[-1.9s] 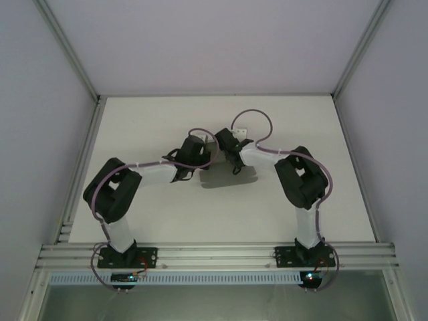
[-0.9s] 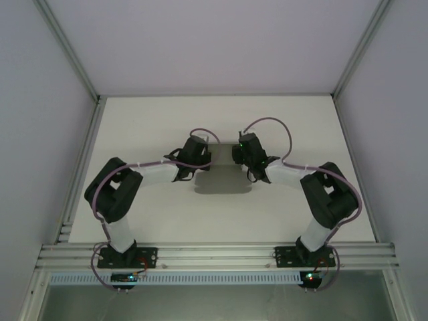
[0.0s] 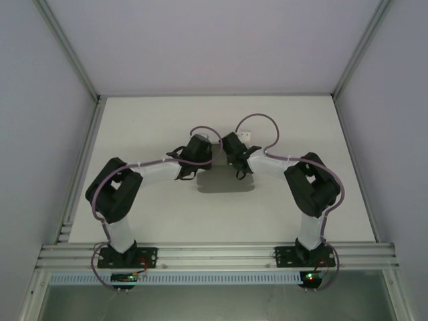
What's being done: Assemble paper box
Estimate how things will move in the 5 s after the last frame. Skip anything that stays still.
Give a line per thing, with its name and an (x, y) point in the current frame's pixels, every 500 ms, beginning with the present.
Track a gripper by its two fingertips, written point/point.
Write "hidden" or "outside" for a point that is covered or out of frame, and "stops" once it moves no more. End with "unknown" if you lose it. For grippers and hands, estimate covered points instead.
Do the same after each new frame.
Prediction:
grey cardboard box with lid: (225, 170) (225, 169) (214, 167) (203, 176) (198, 188) (203, 182) (207, 176) (207, 176) (207, 176) (209, 170) (213, 157)
robot's left gripper: (206, 154)/(207, 154) (208, 155)/(208, 155) (205, 151)/(206, 151) (202, 155)/(202, 155) (208, 170)/(208, 171) (213, 164)/(213, 164) (214, 153)/(216, 167) (201, 125)/(214, 149) (141, 154)/(165, 154) (137, 157)/(161, 155) (133, 153)/(158, 149)
robot's right gripper: (241, 151)/(242, 151) (243, 150)/(244, 150) (221, 143)/(243, 140) (256, 141)/(279, 142) (267, 148)/(288, 154) (269, 149)/(289, 157) (267, 150)/(286, 156) (261, 148)/(281, 151) (210, 161)/(217, 146) (213, 162)/(214, 160) (231, 160)/(232, 160)

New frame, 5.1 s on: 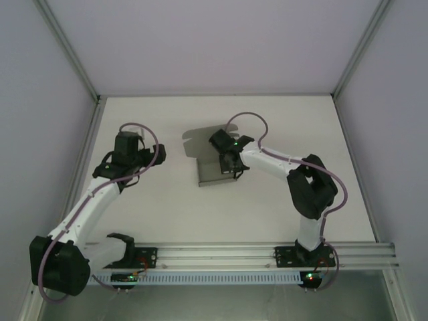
grey cardboard box with lid: (214, 154) (215, 160) (215, 160) (215, 161) (215, 157) (215, 140) (216, 137) (217, 139) (215, 142) (212, 144) (211, 145)
robot's left gripper: (135, 151)/(159, 147) (166, 147)/(186, 154) (183, 129)/(198, 141) (191, 139)/(197, 147) (197, 144)/(197, 144) (199, 123)/(199, 123) (200, 122)/(200, 122) (202, 123)/(203, 123) (201, 134)/(202, 133) (190, 147)/(210, 146) (177, 112)/(197, 108)
robot's right gripper: (233, 164)/(233, 164) (223, 170)/(243, 168) (229, 142)/(245, 126) (235, 150)/(239, 142) (238, 148)/(239, 147) (236, 129)/(236, 129) (232, 123)/(233, 123) (234, 125)/(234, 125) (234, 132)/(235, 132) (230, 136)/(230, 136) (229, 137)/(229, 137)

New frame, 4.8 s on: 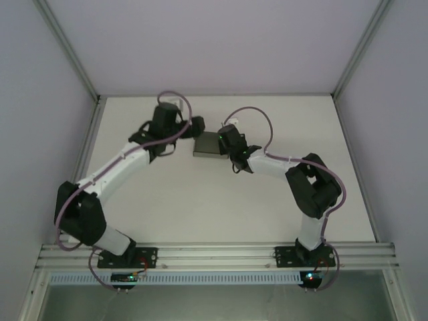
grey cardboard box with lid: (211, 145) (210, 146) (209, 148) (207, 153) (208, 155) (213, 159) (210, 161) (206, 162) (204, 161) (216, 158) (233, 154)
robot's left gripper: (177, 123)/(200, 120) (185, 132)/(203, 127) (193, 138)/(204, 134) (194, 141)/(202, 138) (195, 144)/(204, 142) (196, 150)/(203, 148) (193, 152)/(196, 151) (191, 152)/(193, 150) (191, 152)/(192, 150) (190, 150)/(194, 147) (219, 134)/(228, 159)
robot's right gripper: (229, 137)/(230, 137) (228, 138)/(228, 137) (225, 145)/(227, 144) (219, 161)/(240, 152) (216, 149)/(236, 146) (223, 155)/(235, 155) (224, 152)/(241, 155) (217, 146)/(227, 154) (215, 149)/(224, 156) (213, 148)/(218, 152) (243, 139)/(248, 146)

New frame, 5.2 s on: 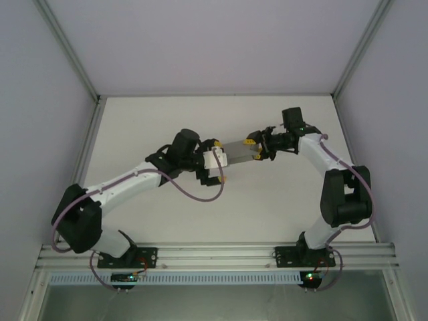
grey cardboard box with lid: (239, 152) (239, 150) (239, 146) (226, 152) (218, 168) (215, 175) (214, 174) (213, 173) (213, 173) (210, 173) (207, 172)
robot's left gripper: (222, 147)/(226, 173) (218, 142)/(222, 159) (218, 145)/(220, 155) (207, 152)/(208, 162) (200, 174)/(201, 182) (200, 173)/(201, 181) (200, 173)/(202, 181) (199, 172)/(202, 180) (199, 172)/(202, 179) (199, 152)/(209, 172) (178, 163)/(190, 171)
robot's right gripper: (245, 142)/(248, 151) (245, 141)/(248, 150) (242, 132)/(249, 154) (258, 129)/(275, 125) (235, 158)/(241, 145) (233, 163)/(236, 158) (233, 159)/(233, 159) (229, 156)/(229, 156) (229, 158)/(229, 158) (226, 159)/(226, 159) (225, 159)/(225, 159)

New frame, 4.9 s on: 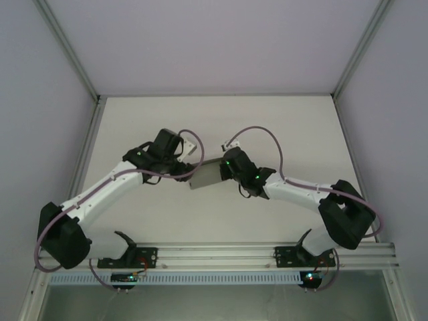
grey cardboard box with lid: (207, 173) (207, 172) (206, 172) (206, 171) (207, 171) (209, 174) (212, 177) (213, 177) (215, 177) (216, 181) (215, 182)
robot's left gripper: (178, 158)/(191, 167) (176, 162)/(186, 168) (185, 164)/(185, 164) (187, 163)/(187, 163) (188, 162)/(188, 162) (190, 167)/(190, 167) (192, 167)/(192, 167) (195, 168)/(195, 168) (195, 168)/(195, 168) (185, 175)/(206, 183) (179, 168)/(200, 169)
robot's right gripper: (225, 159)/(226, 159) (225, 159)/(225, 159) (224, 159)/(225, 159) (225, 161)/(225, 161) (226, 162)/(226, 162) (228, 164)/(228, 164) (219, 169)/(231, 165) (222, 164)/(239, 159) (230, 160)/(244, 159) (231, 161)/(244, 161) (231, 164)/(244, 165)

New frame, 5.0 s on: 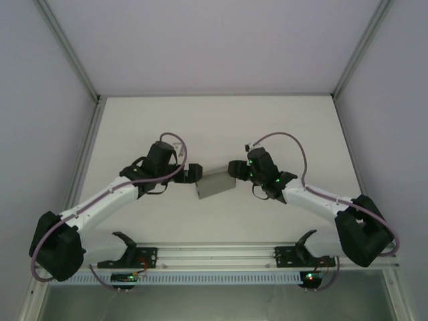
grey cardboard box with lid: (215, 182) (215, 181) (215, 180) (215, 177) (213, 177) (214, 175) (214, 172) (215, 172) (215, 176) stops
robot's left gripper: (179, 168)/(200, 169) (187, 178)/(200, 177) (197, 180)/(198, 179) (195, 176)/(199, 174) (179, 160)/(197, 158) (152, 154)/(174, 149) (142, 157)/(164, 151) (139, 159)/(162, 153) (137, 159)/(160, 152) (105, 162)/(128, 152) (109, 158)/(133, 152)
robot's right gripper: (231, 164)/(244, 165) (232, 167)/(243, 168) (232, 169)/(238, 169) (234, 167)/(235, 167) (230, 165)/(243, 164) (213, 181)/(215, 156) (215, 181)/(213, 169) (218, 166)/(217, 153) (220, 183)/(222, 159) (276, 152)/(301, 146) (287, 155)/(309, 156)

